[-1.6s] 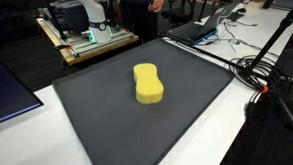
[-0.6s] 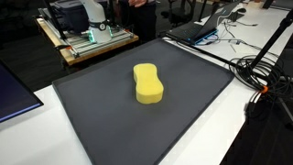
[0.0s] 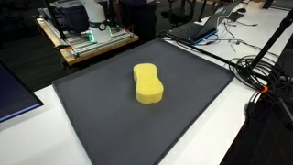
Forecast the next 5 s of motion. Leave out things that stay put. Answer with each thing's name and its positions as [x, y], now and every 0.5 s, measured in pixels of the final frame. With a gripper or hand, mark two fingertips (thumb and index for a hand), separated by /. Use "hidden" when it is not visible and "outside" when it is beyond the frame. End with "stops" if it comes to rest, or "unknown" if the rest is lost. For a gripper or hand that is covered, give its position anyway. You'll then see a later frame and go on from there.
thin wooden stick: hidden hidden hidden hidden hidden [160, 6] [168, 20] [170, 22] [175, 29] [182, 41] [185, 49]
hand on the left: outside outside outside [121, 3]/[119, 6] [133, 3]/[130, 8] [139, 3]/[136, 6] [140, 2]/[138, 6] [135, 3]/[133, 7] [134, 4]/[132, 8] [145, 5]/[143, 10] [153, 6]/[151, 13]
hand on the right: outside outside outside [151, 17]/[148, 24] [168, 9]/[167, 15] [173, 9]/[172, 15] [174, 6]/[173, 12] [169, 6]/[168, 12] [168, 6]/[167, 11] stops
gripper: outside outside outside outside outside outside [172, 10]/[173, 11] [172, 8]/[173, 9] [178, 21]/[179, 21] [189, 36]/[190, 37] [189, 42]/[191, 42]

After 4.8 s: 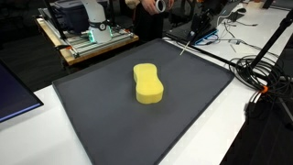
thin wooden stick: [185, 48] [185, 50] [186, 51] [184, 55] [175, 65] [165, 75] [155, 81] [146, 87] [139, 91] [132, 89] [127, 87]
hand on the left: [156, 7]/[155, 13] [148, 6]/[147, 11] [141, 4]/[138, 10] [135, 3]/[132, 8] [135, 2]/[131, 7] [135, 2]/[131, 5] outside outside outside outside outside
hand on the right: [168, 4]/[168, 10] [167, 4]/[167, 9] [167, 4]/[166, 9] [166, 4]/[166, 9] outside outside outside [165, 6]/[164, 12] [163, 7]/[161, 13] [162, 8]/[159, 15] [160, 9]/[156, 16]
gripper: [190, 41]/[191, 41] [191, 43]/[192, 43] [193, 42]/[194, 42] [189, 46]/[191, 46] [174, 62]/[177, 61] [165, 69]/[168, 68] [152, 75]/[155, 74] [139, 83]/[143, 82] [136, 91]/[139, 89] [123, 95]/[126, 93] [118, 86]/[121, 84]

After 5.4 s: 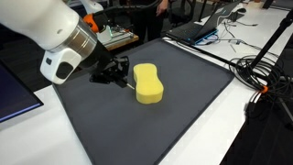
thin wooden stick: [130, 86] [125, 78] [123, 68] [121, 67] [120, 67] [124, 59] [136, 51] [139, 50] [141, 52] [142, 60] [139, 65]
hand on the right: [158, 9]/[157, 16] [162, 9]/[160, 16] [167, 7]/[166, 13] [169, 7]/[167, 13] [163, 7]/[162, 13] [166, 7]/[164, 13] [162, 9]/[163, 16] [166, 9]/[165, 16] [169, 9]/[168, 15] stops
gripper: [122, 84]/[124, 83] [117, 76]/[120, 75] [115, 62]/[118, 62] [115, 63]/[117, 62] [112, 65]/[114, 65] [118, 54]/[120, 54] [134, 43]/[137, 42] [132, 44]/[134, 43] [139, 44]/[142, 43] [140, 54]/[142, 53] [137, 60]/[139, 60]

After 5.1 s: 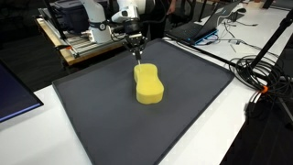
yellow sponge: [149, 84] [153, 84] [156, 85] [157, 86] [159, 87] stops
thin wooden stick: [139, 65] [145, 65] [148, 66] [151, 67] [153, 68] [154, 68] [155, 65] [156, 51] [157, 37] [156, 39] [156, 51]
gripper: [138, 60]/[141, 59] [144, 59]/[146, 59] [148, 61]/[150, 60] [150, 62]/[152, 62] [152, 63]/[154, 63] [154, 63]/[156, 63] [154, 61]/[156, 61] [156, 42]/[158, 42] [158, 22]/[160, 23] [157, 30]/[159, 30] [156, 45]/[158, 45]

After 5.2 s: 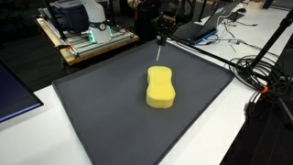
thin wooden stick: [158, 53] [168, 51] [169, 52] [174, 53] [172, 56] [174, 50] [171, 48] [161, 54] [151, 60] [145, 67] [141, 74]
hand on the right: outside outside outside outside [170, 8]/[169, 14] outside outside outside [163, 9]/[165, 13] stops
gripper: [159, 45]/[161, 46] [167, 43]/[169, 43] [169, 44]/[171, 44] [176, 44]/[177, 45] [173, 48]/[175, 49] [175, 41]/[177, 41] [169, 40]/[171, 40] [151, 48]/[154, 47] [141, 55]/[144, 53] [134, 62]/[137, 61] [129, 70]/[132, 69]

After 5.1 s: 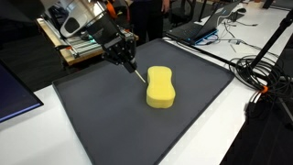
thin wooden stick: [140, 76] [142, 85] [146, 92] [150, 86] [150, 79] [152, 73] [154, 66] [157, 72] [156, 80] [155, 83] [155, 85]
gripper: [131, 71]/[134, 70] [137, 81]/[139, 80] [138, 86]/[140, 86] [146, 82]/[148, 82] [144, 71]/[146, 71] [148, 57]/[151, 57] [149, 59]/[152, 59] [156, 64]/[158, 64] [153, 74]/[156, 74] [152, 78]/[154, 79] [152, 79]/[155, 80]

